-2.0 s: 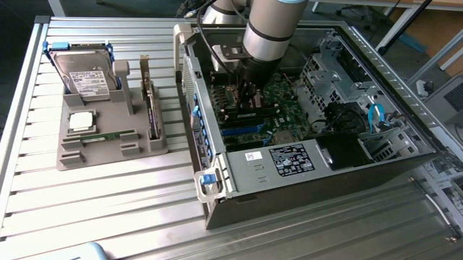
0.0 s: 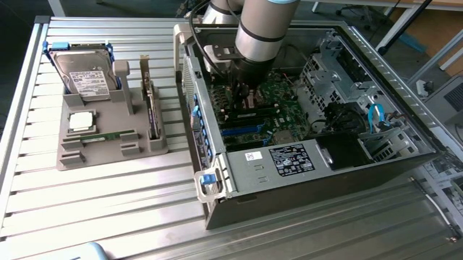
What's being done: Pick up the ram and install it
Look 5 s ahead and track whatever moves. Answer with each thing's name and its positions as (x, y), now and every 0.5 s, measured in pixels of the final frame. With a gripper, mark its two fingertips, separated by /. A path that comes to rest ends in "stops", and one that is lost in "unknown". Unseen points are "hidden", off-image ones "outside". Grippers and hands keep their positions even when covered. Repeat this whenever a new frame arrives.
gripper: (235, 110)/(235, 111) (235, 110)/(235, 111) (236, 108)/(236, 109) (237, 105)/(237, 105) (238, 101)/(238, 101) (239, 97)/(239, 98) (240, 94)/(240, 94) (242, 90)/(242, 90) (243, 86)/(243, 86) stops

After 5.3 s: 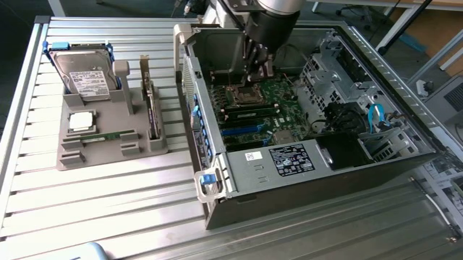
gripper: (246, 84)/(246, 84) (253, 84)/(253, 84) (259, 83)/(260, 84) (266, 83)/(266, 83) (272, 83)/(272, 83) (275, 82)/(275, 82) (276, 81)/(276, 81) (278, 77)/(278, 77) (280, 73)/(280, 73) stops

